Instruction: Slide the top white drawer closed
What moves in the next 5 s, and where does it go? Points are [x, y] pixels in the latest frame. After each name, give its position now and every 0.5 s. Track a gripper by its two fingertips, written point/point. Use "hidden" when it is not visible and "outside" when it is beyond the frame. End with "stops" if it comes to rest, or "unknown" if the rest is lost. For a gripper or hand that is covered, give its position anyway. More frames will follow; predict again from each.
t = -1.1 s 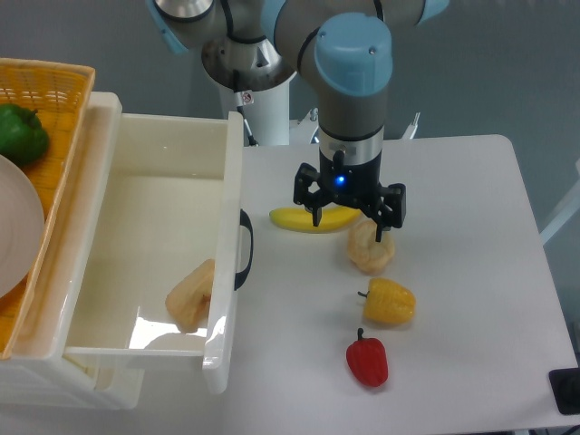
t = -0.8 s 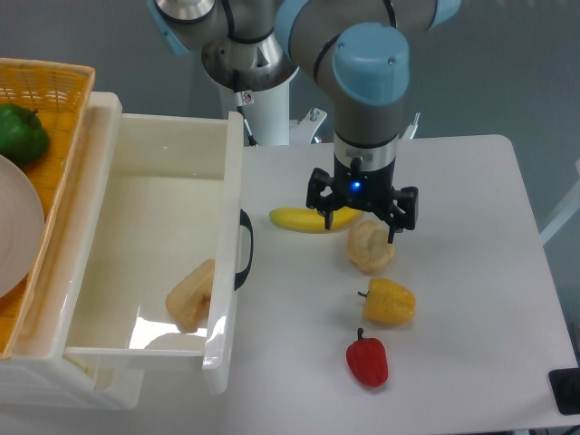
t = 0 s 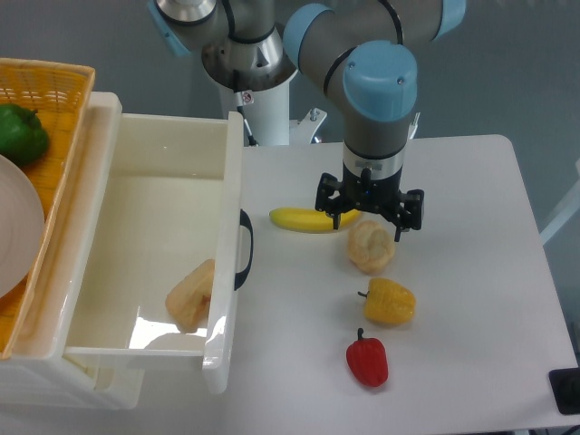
white drawer with black handle: [159, 247] [159, 247] [159, 247] [159, 247] [159, 247] [159, 247] [159, 247] [158, 246] [156, 245] [151, 244] [142, 246]
oblong tan bread: [193, 295] [193, 295] [193, 295] [193, 295] [193, 295] [193, 295] [193, 295] [192, 294] [190, 293] [184, 291] [168, 294]
gripper: [394, 237]/[338, 225] [399, 231]/[343, 225] [389, 239]/[333, 237] [377, 248]/[322, 248] [354, 265]/[301, 263] [333, 277]/[283, 274] [321, 281]/[271, 276] [315, 280]/[265, 276] [310, 282]/[260, 276] [307, 282]/[257, 276] [293, 282]/[242, 274]

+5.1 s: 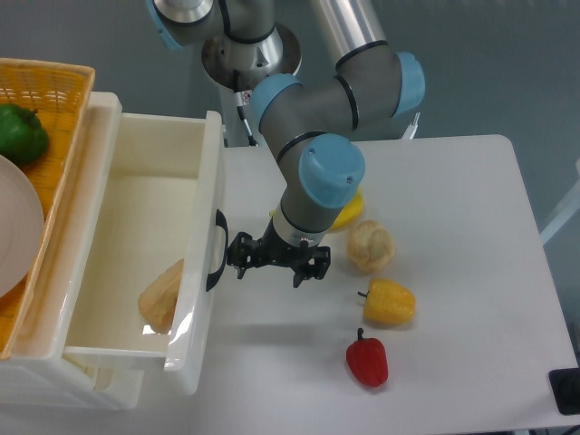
white drawer with black handle: [141, 247] [133, 246] [125, 246] [115, 245] [105, 244] [97, 243] stops
oblong tan bread: [166, 295] [150, 294] [135, 294] hidden hidden hidden hidden hidden hidden hidden hidden
gripper: [292, 282]/[240, 274] [278, 284]/[226, 274] [268, 283]/[215, 272] [248, 285]/[195, 273] [233, 285]/[180, 271] [221, 285]/[168, 270] [216, 285]/[164, 269] [242, 286]/[188, 272] [324, 265]/[268, 255] [389, 220]/[334, 203] [421, 182]/[369, 162]

